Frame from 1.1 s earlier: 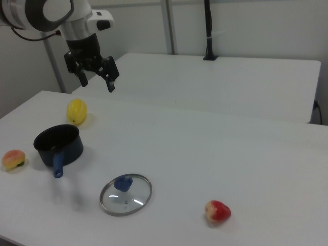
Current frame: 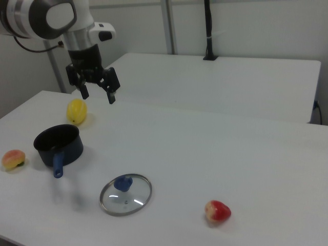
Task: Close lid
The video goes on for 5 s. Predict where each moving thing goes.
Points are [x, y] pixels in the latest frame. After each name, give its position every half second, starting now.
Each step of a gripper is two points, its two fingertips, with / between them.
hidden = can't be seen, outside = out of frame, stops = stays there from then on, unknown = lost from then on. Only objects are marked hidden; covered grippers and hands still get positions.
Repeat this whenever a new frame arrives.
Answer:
glass lid with blue knob: [126, 194] [126, 194] [126, 194] [126, 194] [126, 194] [126, 194] [123, 193] [108, 173] [88, 146] [69, 128] [57, 130]
gripper: [113, 103]/[88, 99] [112, 136]/[88, 132] [116, 165]/[93, 161] [125, 177]/[102, 174] [133, 180]/[111, 179] [135, 186]/[112, 184] [132, 189]/[117, 188] [129, 174]/[114, 173] [107, 141]/[93, 140] [73, 122]/[59, 120] [66, 127]/[53, 127]

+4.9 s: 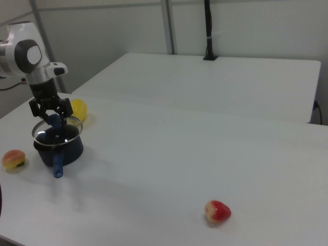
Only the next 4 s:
glass lid with blue knob: [57, 130] [56, 132] [54, 134] [55, 135] stops
gripper: [66, 126]/[52, 126] [60, 125]/[47, 127] [61, 128]/[48, 132] [63, 129]/[50, 133] [62, 130]/[49, 134] [62, 130]/[47, 134] [64, 119]/[43, 123] [60, 103]/[39, 104] [77, 97]/[57, 90]

